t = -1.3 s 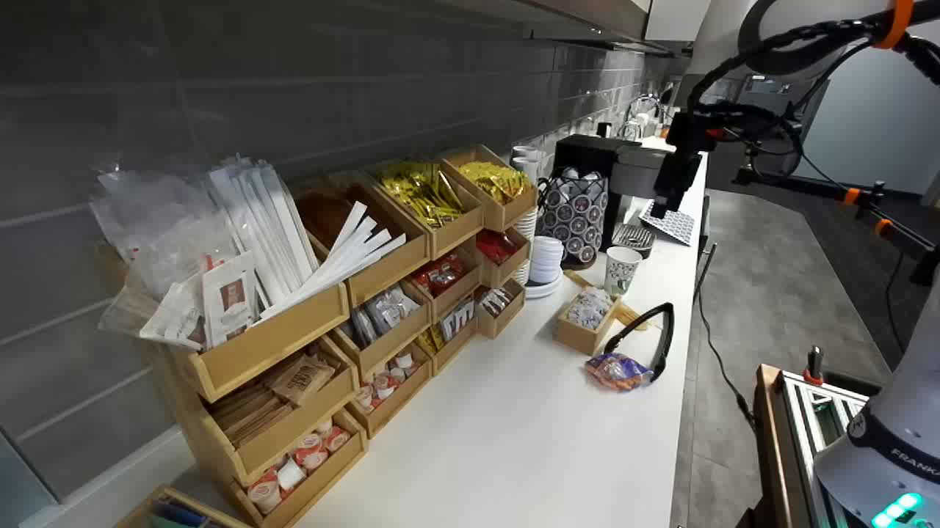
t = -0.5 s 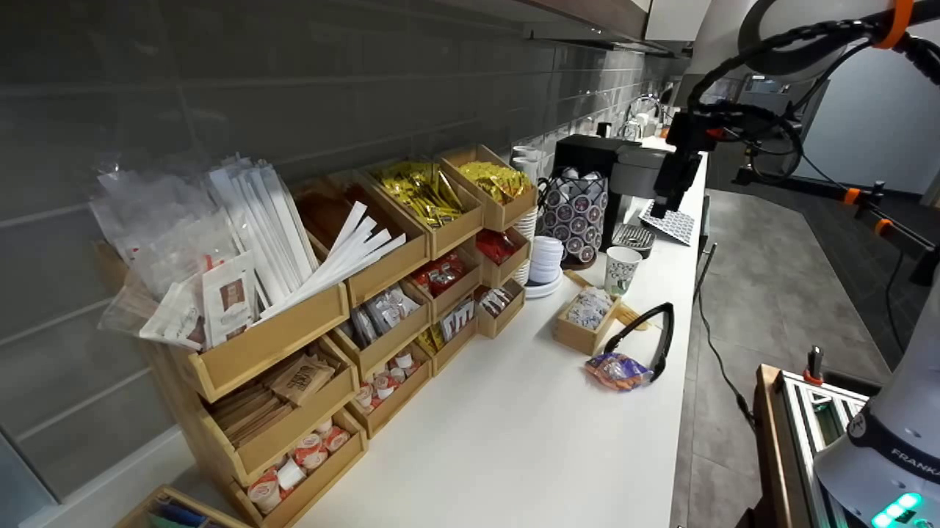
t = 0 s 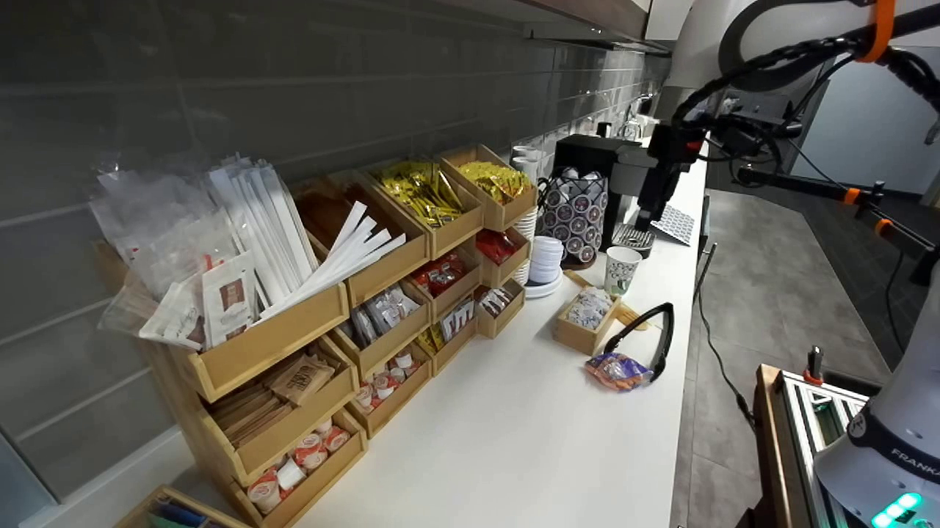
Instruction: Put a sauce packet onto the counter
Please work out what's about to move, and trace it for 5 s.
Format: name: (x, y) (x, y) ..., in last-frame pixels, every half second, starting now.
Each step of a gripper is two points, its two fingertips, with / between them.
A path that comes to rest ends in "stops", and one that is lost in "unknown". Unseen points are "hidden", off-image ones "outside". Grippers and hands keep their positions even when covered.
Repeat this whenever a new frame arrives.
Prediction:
gripper: (652, 221)/(641, 231) (589, 243)/(579, 262) (549, 267)/(538, 286) (548, 264)/(537, 283) (527, 291)/(508, 311) (511, 308)/(490, 328) (486, 317)/(466, 340) (468, 323)/(447, 349) (458, 326)/(440, 351) (447, 338)/(440, 348) (444, 333)/(442, 335)

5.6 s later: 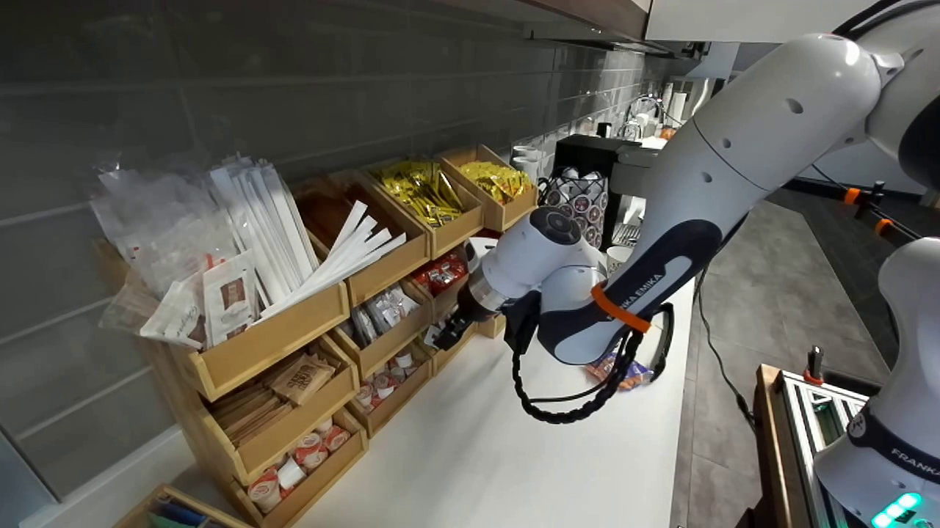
white sauce packet: (444, 329) (444, 329) (444, 329) (444, 329) (444, 329) (444, 328) (448, 327) (459, 331) (493, 347) (529, 357) (529, 381)
gripper: (453, 320)/(438, 344) (461, 314)/(442, 346) (468, 314)/(450, 346) (464, 309)/(444, 336) (457, 323)/(449, 334) (453, 326)/(452, 327) (450, 320)/(450, 320) (462, 327)/(462, 327) (491, 339)/(491, 339) (531, 347)/(530, 348) (550, 337)/(540, 350)

